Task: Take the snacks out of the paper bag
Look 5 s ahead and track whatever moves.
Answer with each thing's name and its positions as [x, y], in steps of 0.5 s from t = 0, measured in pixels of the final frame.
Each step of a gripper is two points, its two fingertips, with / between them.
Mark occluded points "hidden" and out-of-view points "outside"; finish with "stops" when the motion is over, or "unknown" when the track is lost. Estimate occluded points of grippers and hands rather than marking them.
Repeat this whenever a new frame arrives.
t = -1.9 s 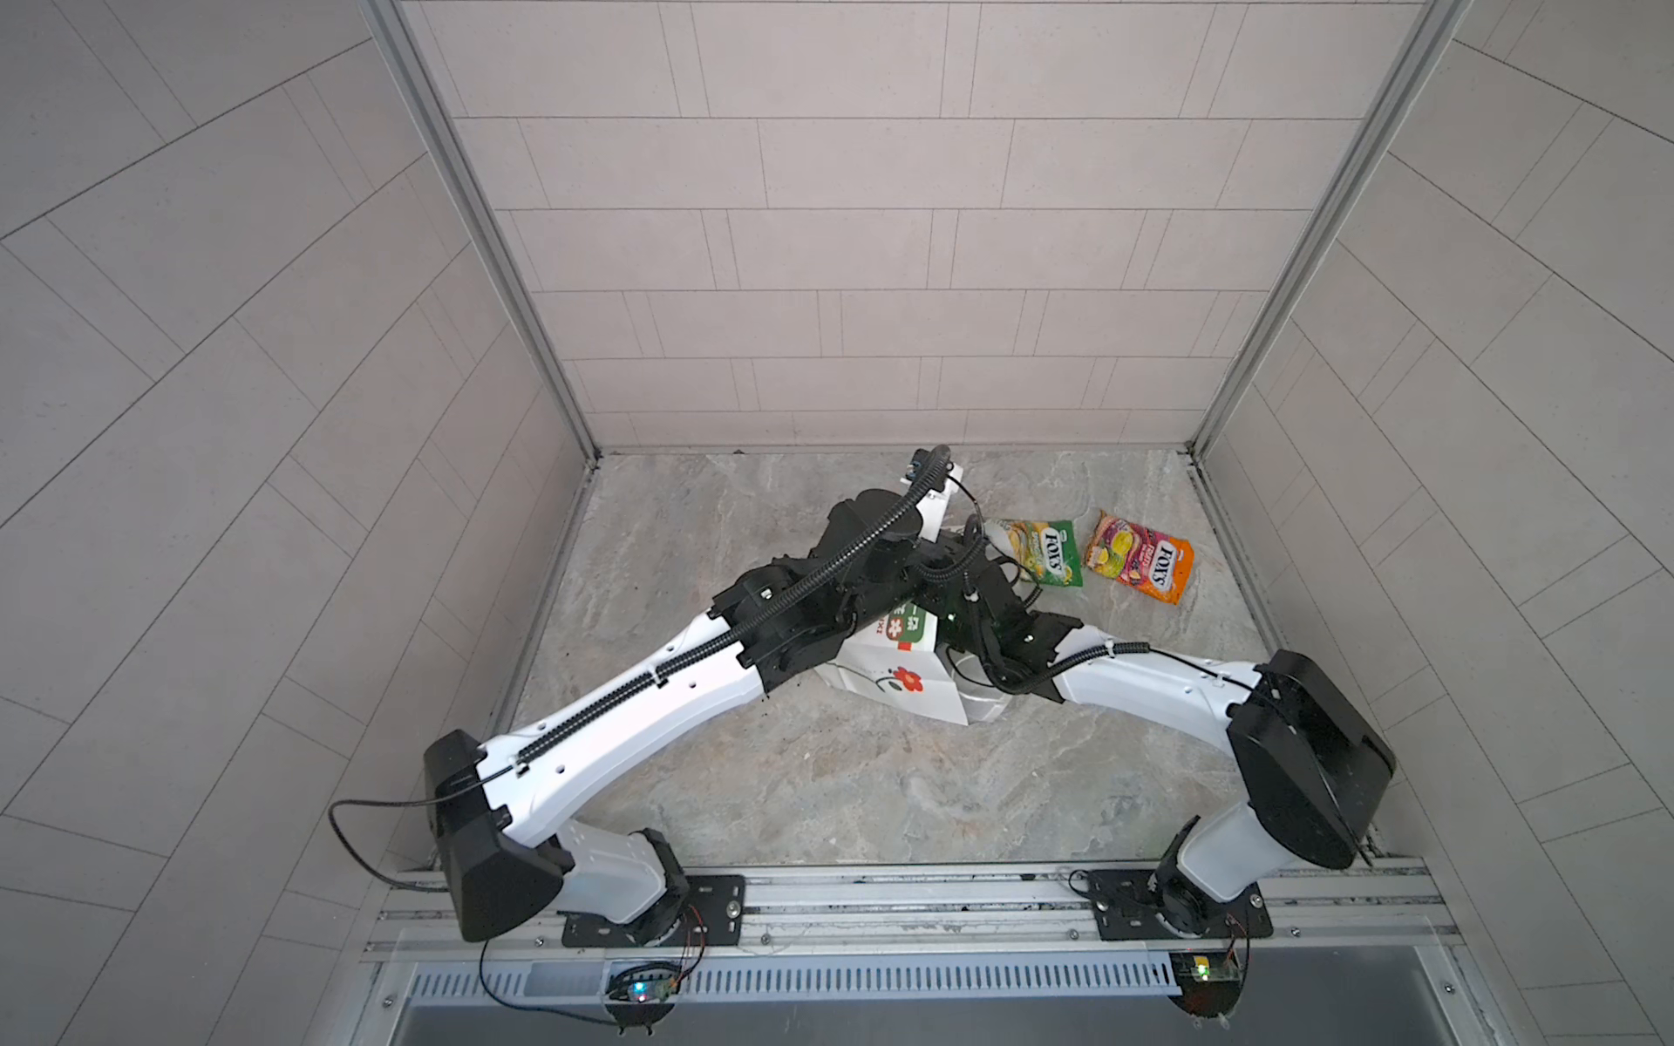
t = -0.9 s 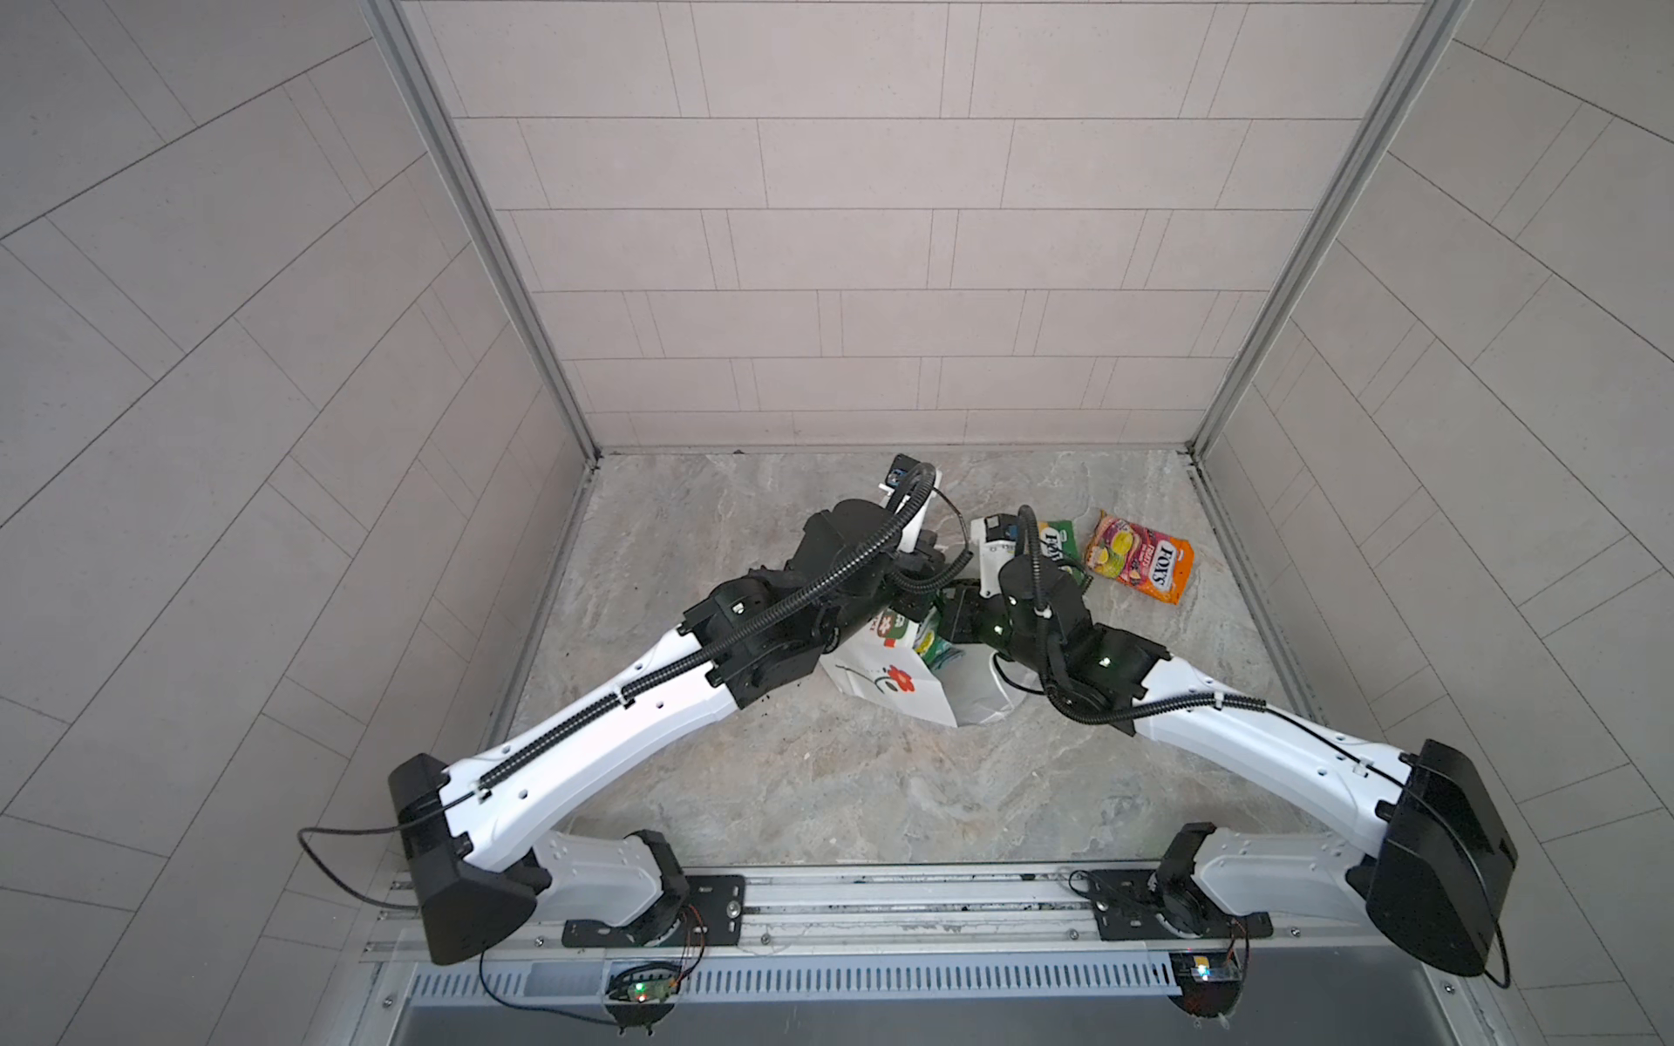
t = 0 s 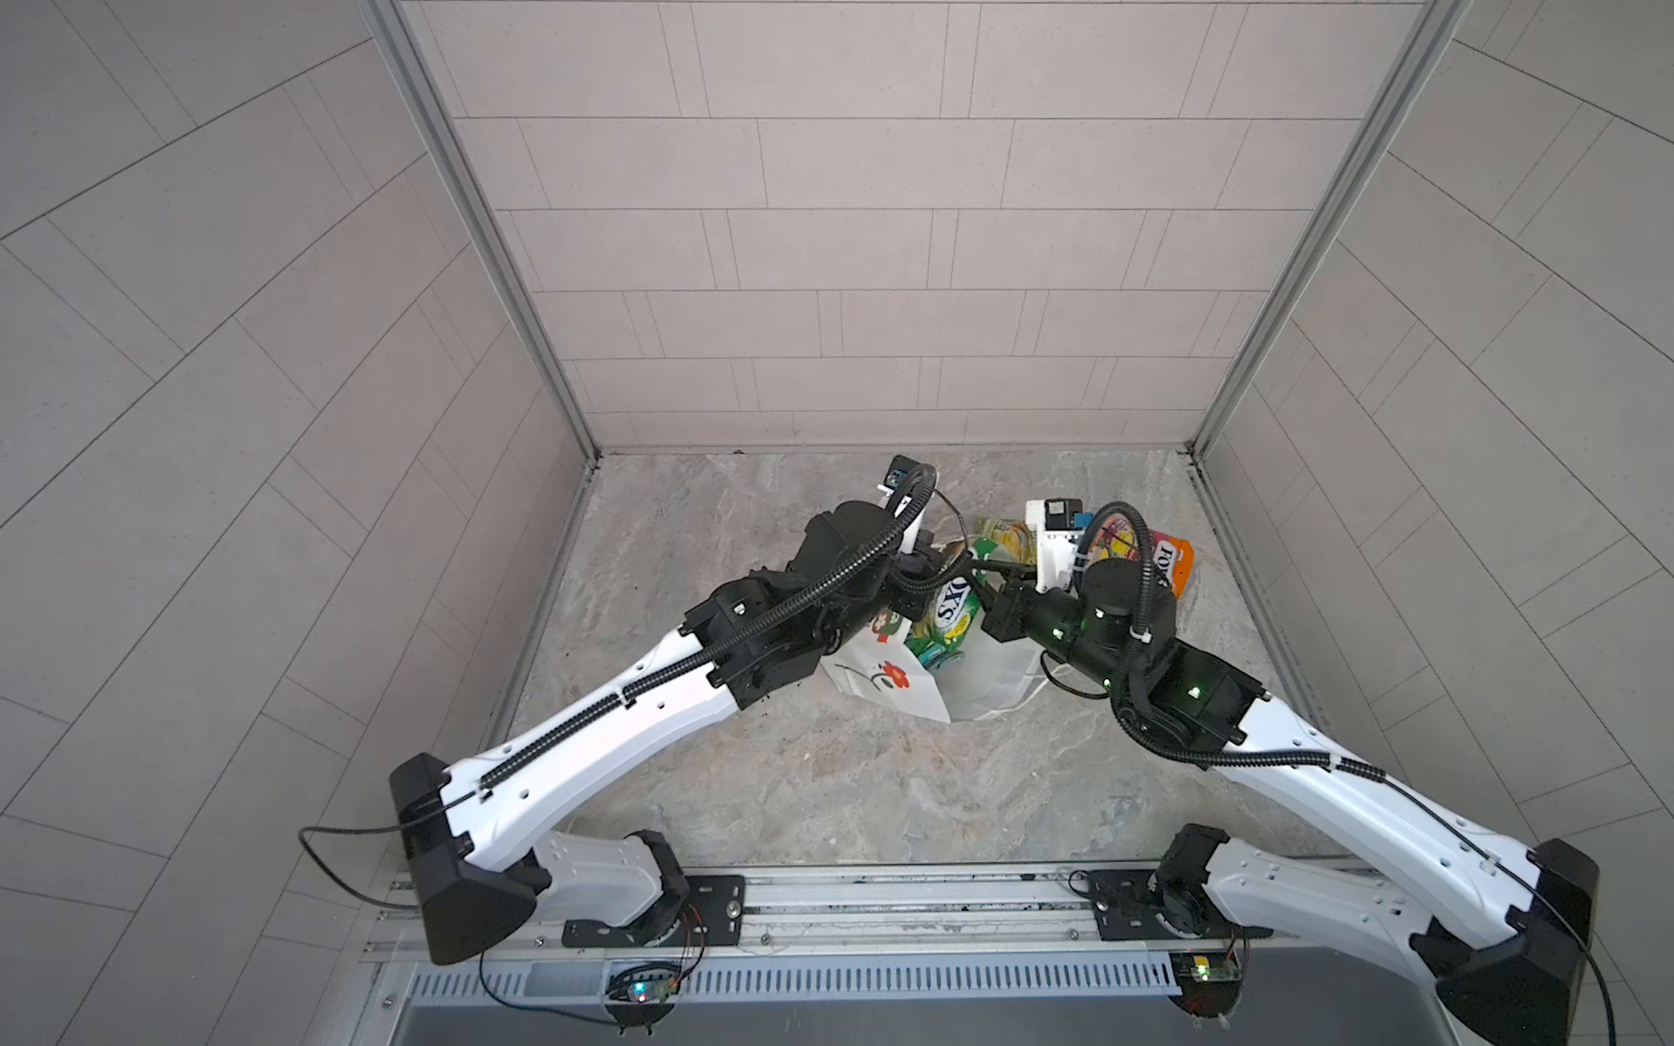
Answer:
green and yellow snack packet: [947, 607] [994, 564] [1060, 538] [1133, 558] [1111, 611] [1052, 638] stops
right gripper: [970, 583]/[968, 591] [1015, 544]/[1012, 552] [1074, 517]/[1072, 524] [1136, 534]/[1134, 542] [1112, 585]/[1110, 593] [1054, 609]/[1054, 617] [1038, 614]/[1038, 622] [1042, 617]/[1042, 625] [1052, 617]/[1052, 625] [1057, 608]/[1054, 626] [1056, 585]/[1064, 620]

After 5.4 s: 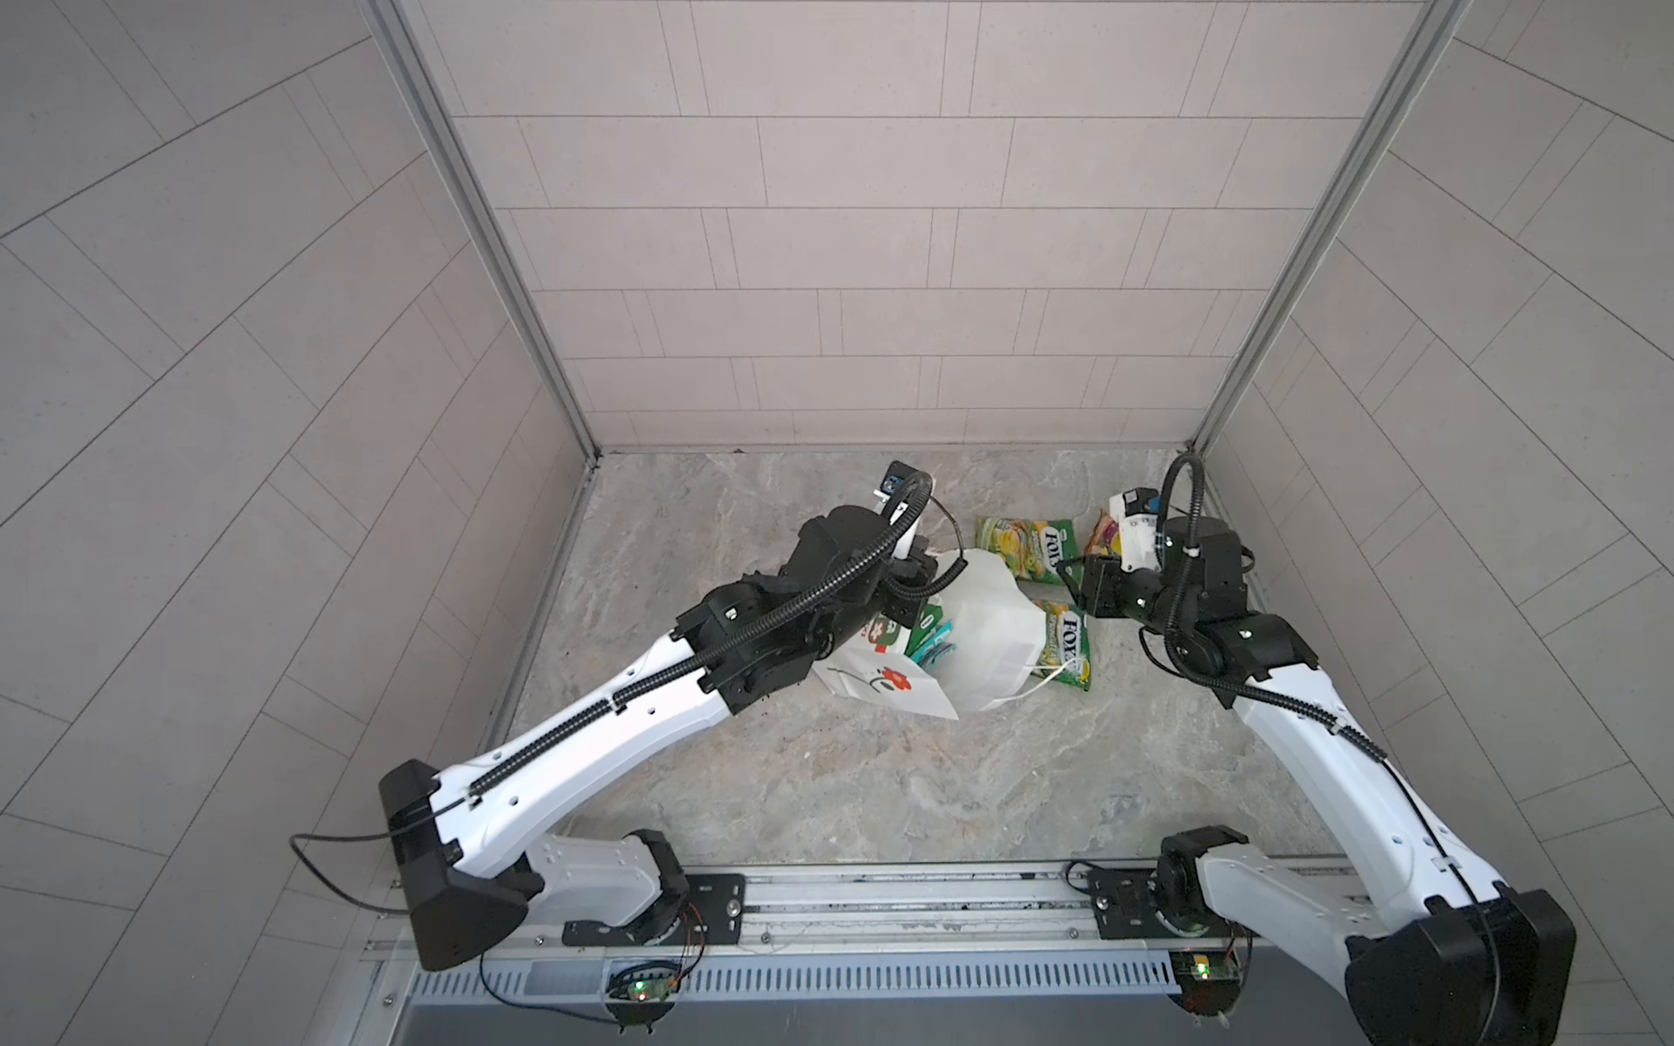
right gripper: [1054, 565]/[1072, 607] [978, 615]/[1028, 662] [942, 685]/[989, 724] [931, 687]/[965, 744] [926, 680]/[955, 729] [928, 660]/[938, 703] [921, 652]/[924, 693] [914, 644]/[916, 681] [911, 640]/[913, 661] [916, 635]/[916, 645] [930, 621]/[930, 629]

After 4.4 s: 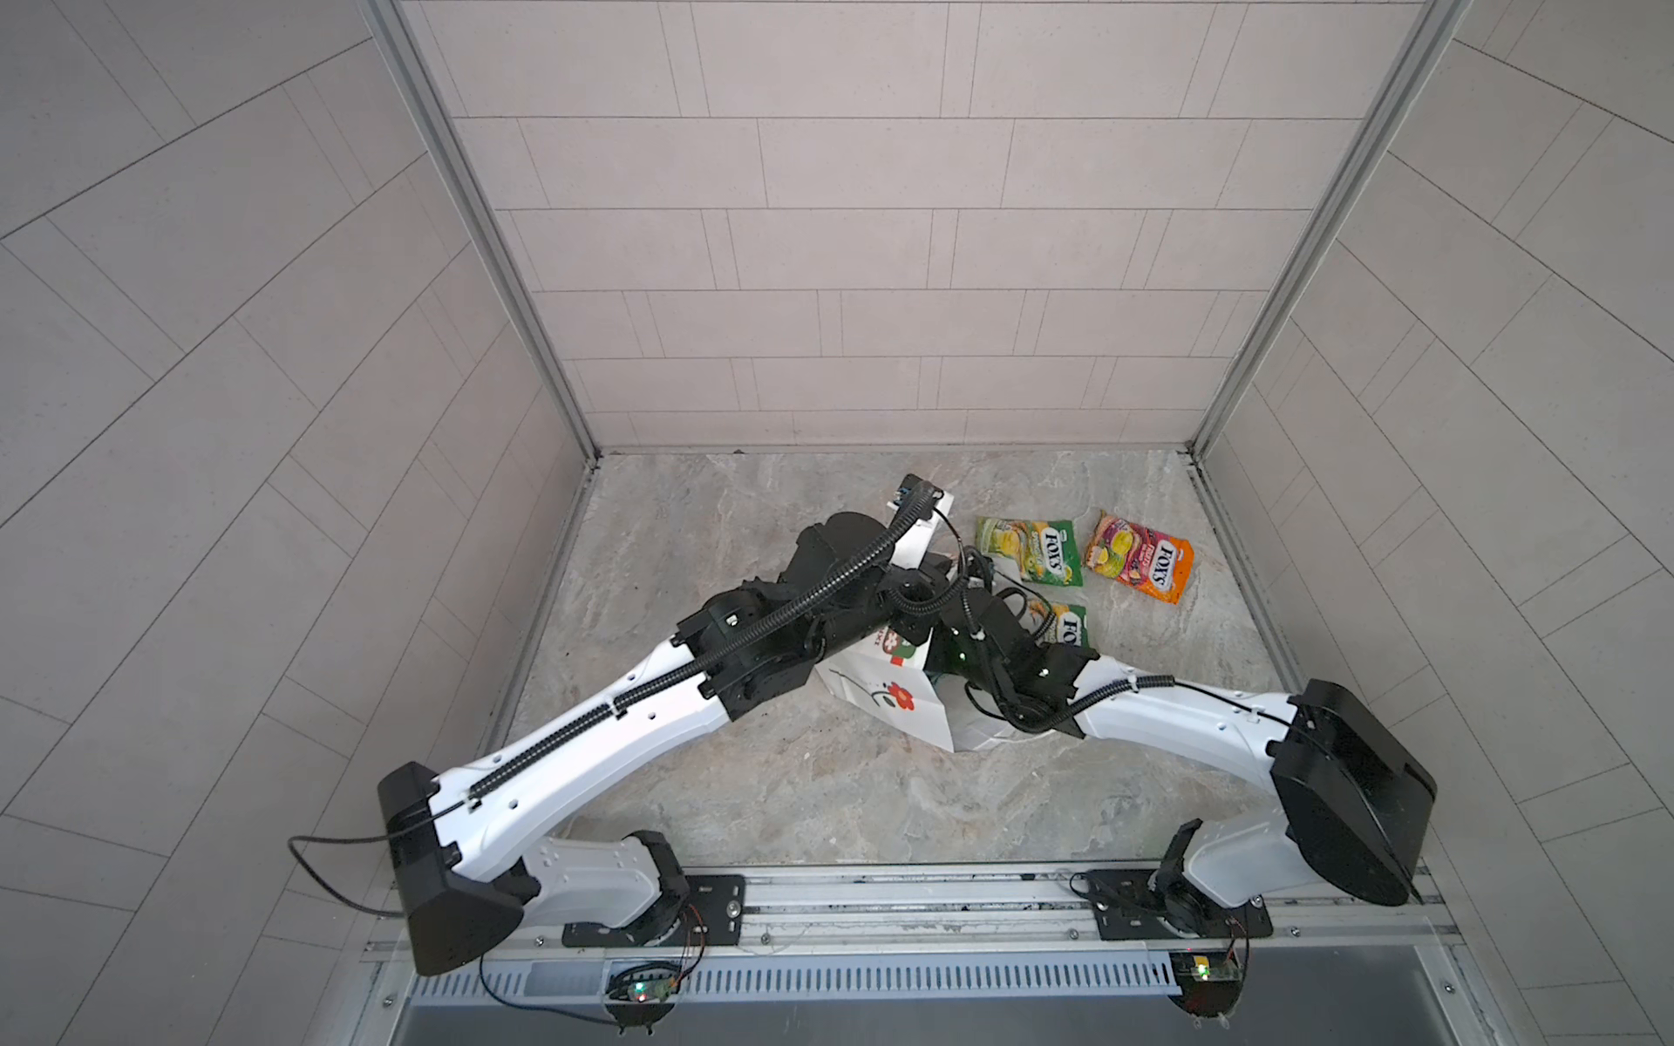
green and yellow snack packet: [918, 646] [922, 644] [938, 647] [952, 649] [963, 646] [999, 631] [1089, 589] [1153, 594] [1163, 615] [1145, 632] [1134, 645]
right gripper: [913, 638]/[913, 649] [927, 624]/[927, 632] [954, 614]/[954, 621] [966, 604]/[966, 611] [970, 595]/[968, 603] [1014, 578]/[1011, 586] [1114, 548]/[1111, 555] [1150, 556]/[1147, 564] [1147, 569]/[1147, 577] [1129, 579]/[1129, 587] [1121, 587]/[1121, 595]

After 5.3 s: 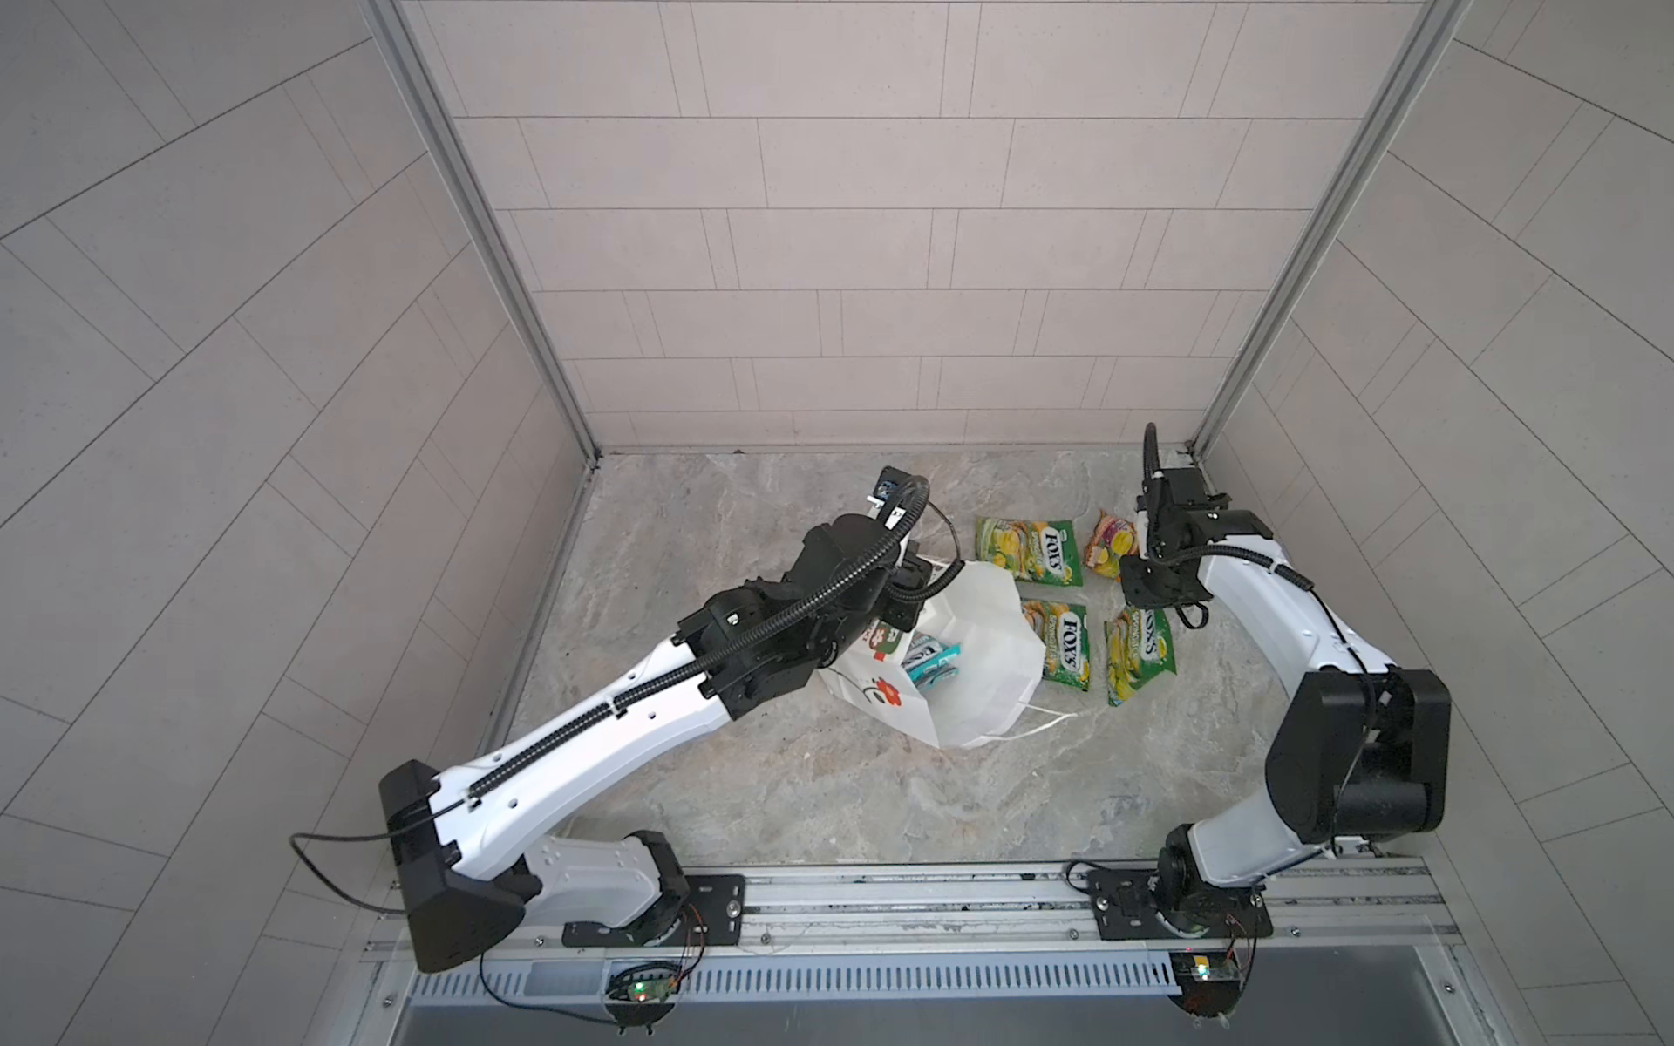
white paper bag: [926, 646] [926, 646] [926, 646] [925, 647] [921, 649] [910, 651] [893, 648] [886, 630] stops
teal snack packet: [926, 662] [926, 662] [926, 662] [926, 662] [925, 662] [919, 664] [906, 660] [896, 638] [895, 638] hidden hidden
right gripper: [1127, 588]/[1127, 596] [1133, 573]/[1138, 607] [1122, 552]/[1127, 594] [1027, 584]/[1069, 625] [948, 667]/[1003, 703] [926, 702]/[972, 734] [918, 691]/[951, 733] [899, 649]/[926, 690] [888, 633]/[903, 671] [881, 629]/[889, 659] [895, 627]/[896, 640]

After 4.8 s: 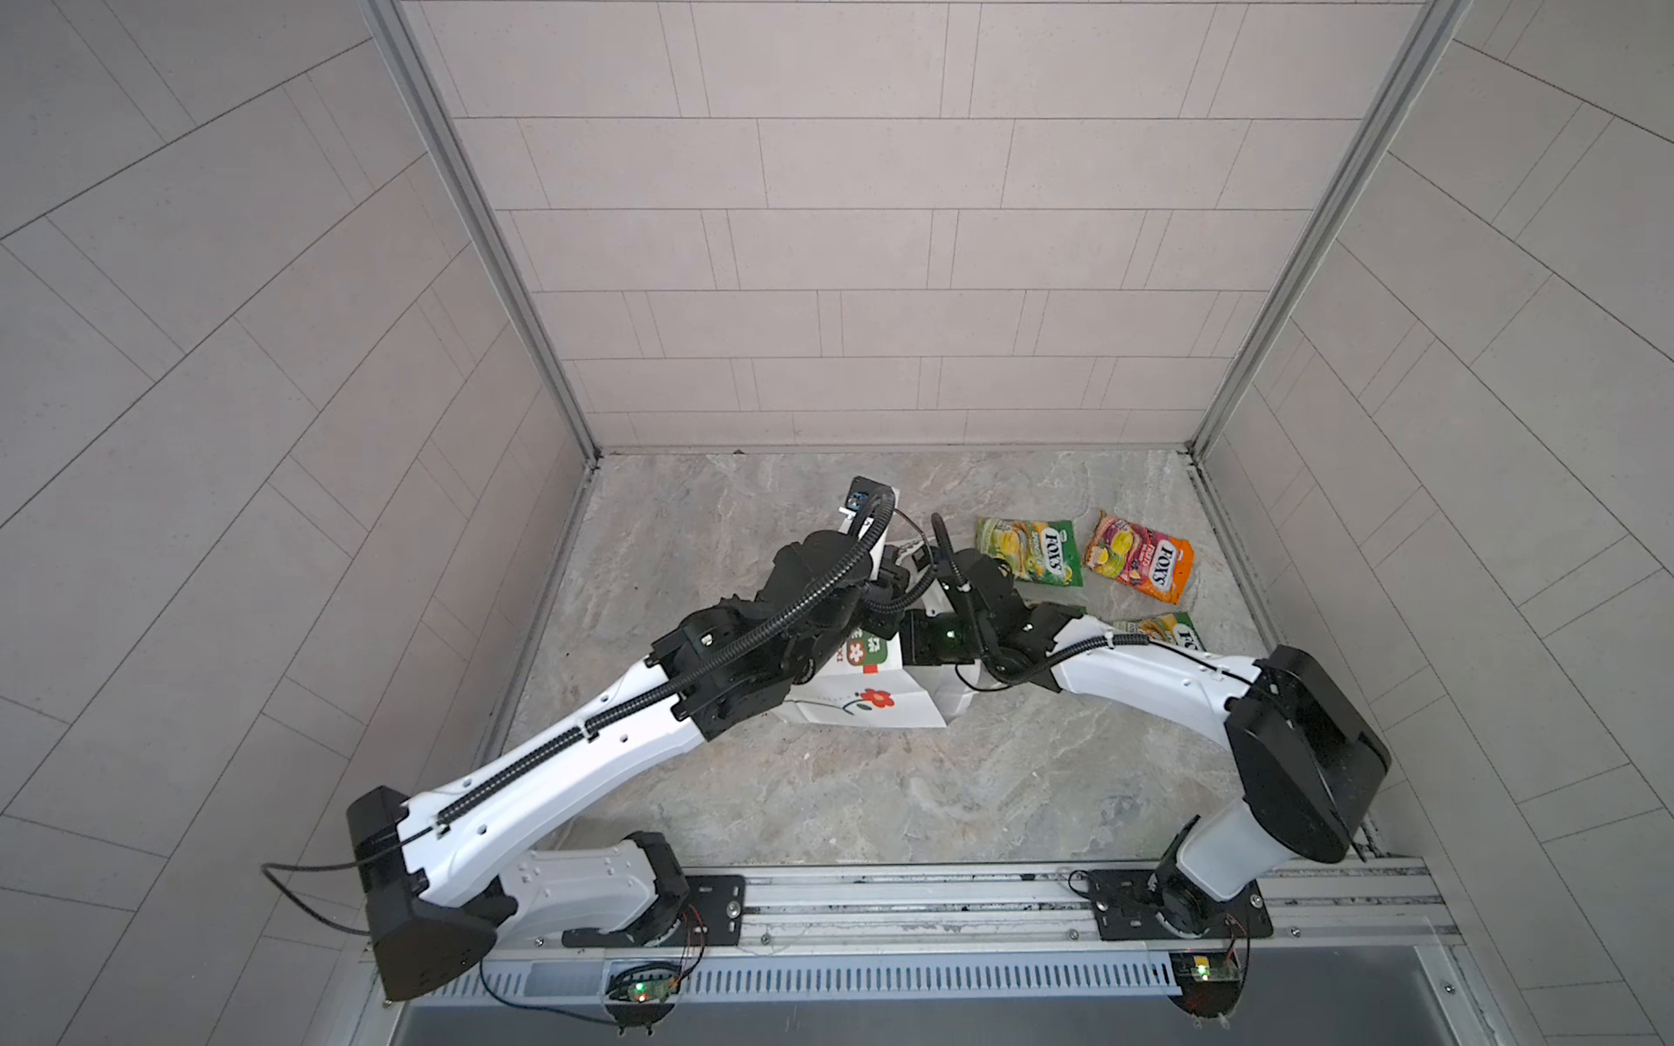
teal snack packet: hidden hidden [929, 625] [945, 644] [924, 660] [892, 659] hidden hidden hidden hidden hidden
left gripper: [874, 630]/[882, 630] [874, 628]/[882, 628] [874, 628]/[882, 628] [878, 631]/[886, 631] [888, 635]/[896, 635] [894, 634]/[901, 634] [902, 626]/[910, 626] [905, 618]/[913, 618] [905, 620]/[913, 620] [905, 617]/[913, 617] [885, 620]/[893, 620]
right gripper: [887, 633]/[889, 649] [910, 615]/[910, 622] [955, 604]/[955, 612] [977, 625]/[977, 633] [969, 653]/[971, 661] [950, 662]/[950, 670] [925, 679]/[925, 686] [911, 685]/[913, 698] [891, 668]/[893, 693] [875, 652]/[877, 678] [883, 641]/[884, 653]

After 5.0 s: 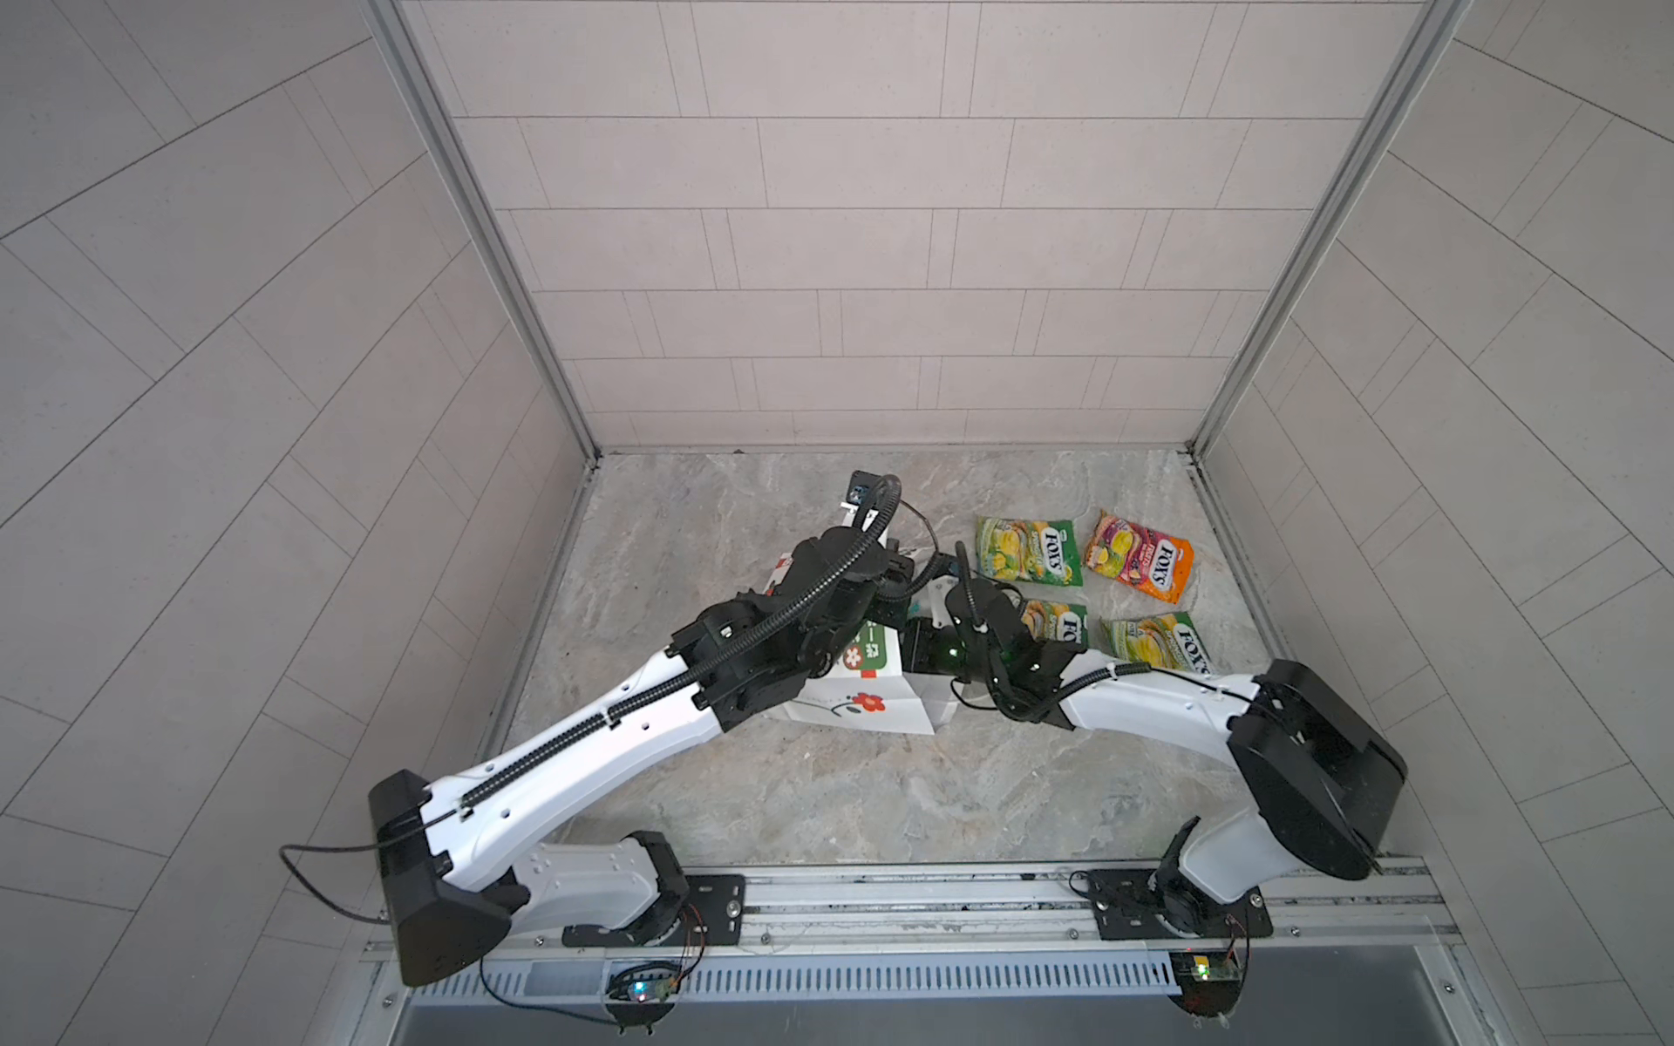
teal snack packet: hidden [916, 646] [960, 612] [1015, 553] [993, 538] [934, 549] stops
left gripper: [884, 620]/[892, 620] [876, 622]/[884, 622] [861, 622]/[868, 622] [833, 626]/[841, 626] [820, 628]/[828, 628] [817, 630]/[825, 630] [825, 636]/[833, 636] [843, 647]/[851, 647] [858, 651]/[866, 651] [869, 646]/[876, 646] [870, 640]/[878, 640]
right gripper: [884, 641]/[884, 651] [921, 635]/[921, 646] [973, 596]/[970, 604] [1014, 533]/[1014, 541] [993, 520]/[994, 528] [946, 531]/[948, 539] [950, 543]/[965, 564] [981, 569]/[1015, 602] [970, 626]/[1014, 663] [917, 710]/[957, 744] [894, 692]/[919, 729]

